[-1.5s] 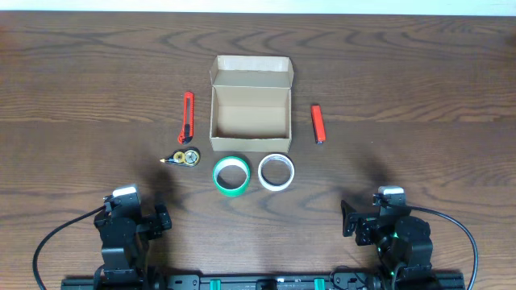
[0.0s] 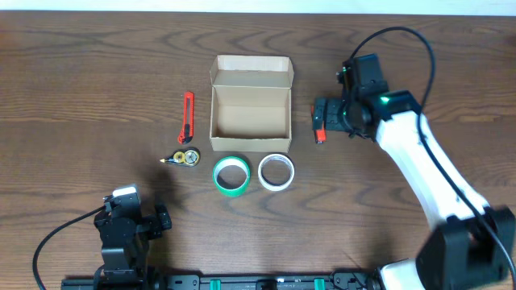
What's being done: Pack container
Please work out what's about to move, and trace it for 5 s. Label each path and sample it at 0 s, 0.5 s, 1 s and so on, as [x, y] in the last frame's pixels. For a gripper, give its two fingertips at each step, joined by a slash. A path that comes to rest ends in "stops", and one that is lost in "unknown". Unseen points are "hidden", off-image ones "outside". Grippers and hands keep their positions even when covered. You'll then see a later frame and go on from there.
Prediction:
red stapler: [318, 124] [318, 124] [318, 124] [323, 114] [303, 98] [265, 99] [255, 109] [249, 118] stops
robot's right gripper: [314, 117]/[352, 120] [309, 124]/[344, 127] [311, 132]/[334, 131] [322, 133]/[325, 133] [301, 91]/[305, 89] [256, 118]/[258, 114] [255, 119]/[257, 115] [254, 122]/[255, 119] [252, 125]/[256, 116] [246, 114]/[253, 100] [258, 116]/[293, 87]

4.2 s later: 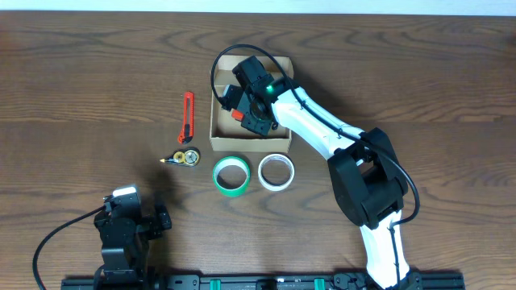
white tape roll: [276, 172] [276, 172] [276, 172] [276, 172] [276, 172] [276, 172] [276, 173] [280, 187] [289, 180] [279, 100] [264, 106]
robot's right gripper: [252, 122]/[256, 114] [241, 110]/[259, 80] [281, 127]/[324, 109] [284, 175]/[325, 177] [278, 175]/[311, 185] [281, 175]/[309, 185] [283, 181]/[301, 187] [297, 193]/[297, 193] [307, 183]/[307, 183] [292, 88]/[292, 88] [271, 89]/[271, 89]

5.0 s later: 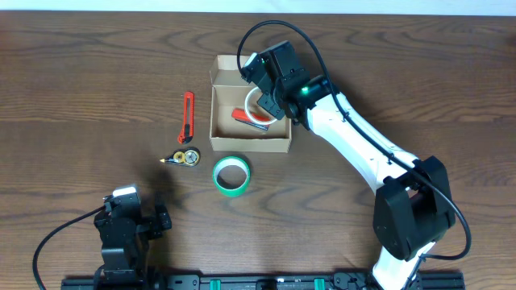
white tape roll: [264, 106] [264, 114] [264, 122] stops
robot's left gripper: [116, 202]/[157, 195] [116, 202]/[157, 195] [116, 202]/[157, 195] [116, 202]/[157, 195] [116, 202]/[157, 195] [116, 202]/[157, 195] [116, 202]/[157, 195] [116, 202]/[157, 195] [116, 202]/[157, 195] [117, 203]/[157, 196] [109, 140]/[156, 138]
robot's right gripper: [271, 89]/[271, 89] [272, 105]/[272, 105] [271, 108]/[271, 108] [266, 115]/[275, 101] [261, 110]/[276, 89] [252, 138]/[285, 108] [273, 157]/[313, 137] [308, 197]/[347, 179] stops

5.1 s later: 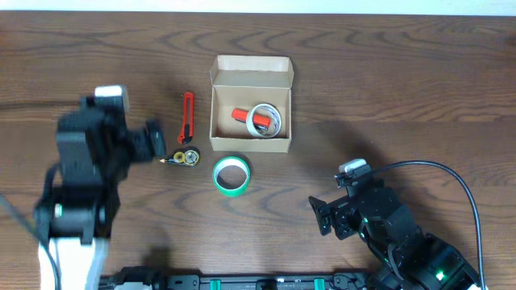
robot's left gripper: [110, 121]/[157, 119] [141, 89]/[179, 86] [157, 97]/[192, 96] [164, 110]/[198, 110] [172, 118]/[205, 118] [175, 122]/[197, 122] [180, 122]/[189, 122] [181, 118]/[188, 118] [175, 117]/[198, 114] [183, 119]/[191, 117] [183, 119]/[191, 117]

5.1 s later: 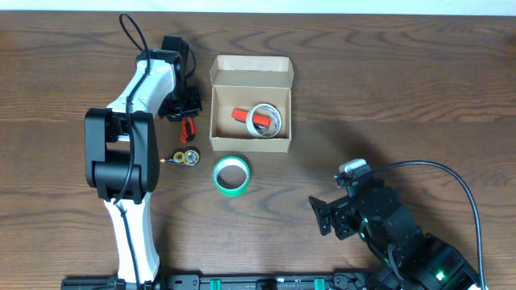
red utility knife: [185, 117] [183, 109] [202, 105] [221, 102] [239, 98] [248, 107] [251, 110] [253, 119] [253, 131] hidden hidden
robot's left gripper: [183, 118]/[191, 117] [179, 111]/[188, 109] [175, 86]/[184, 84] [231, 88]/[241, 85] [241, 93]/[248, 86] [246, 104]/[250, 95] [249, 108]/[252, 99] [251, 118]/[253, 112] [251, 124]/[255, 105] [247, 121]/[255, 93] [188, 129]/[201, 90]

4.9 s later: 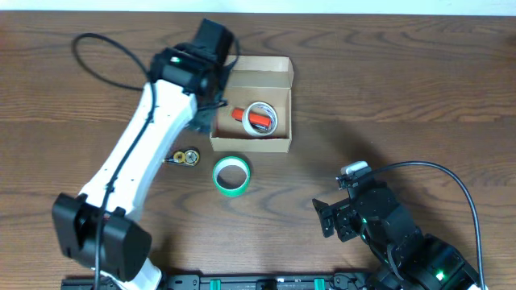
yellow and black correction tape: [181, 158] [181, 158] [181, 158] [181, 158] [181, 158] [181, 158] [181, 158] [181, 157] [181, 154] [176, 144] [178, 136]
robot's left gripper: [200, 122]/[214, 83] [179, 151]/[186, 113] [180, 164]/[183, 129] [188, 170]/[192, 136] [189, 172]/[192, 141] [190, 168]/[192, 142] [188, 168]/[190, 143] [190, 166]/[191, 149] [191, 163]/[192, 149] [188, 153]/[189, 139] [182, 137]/[183, 121]

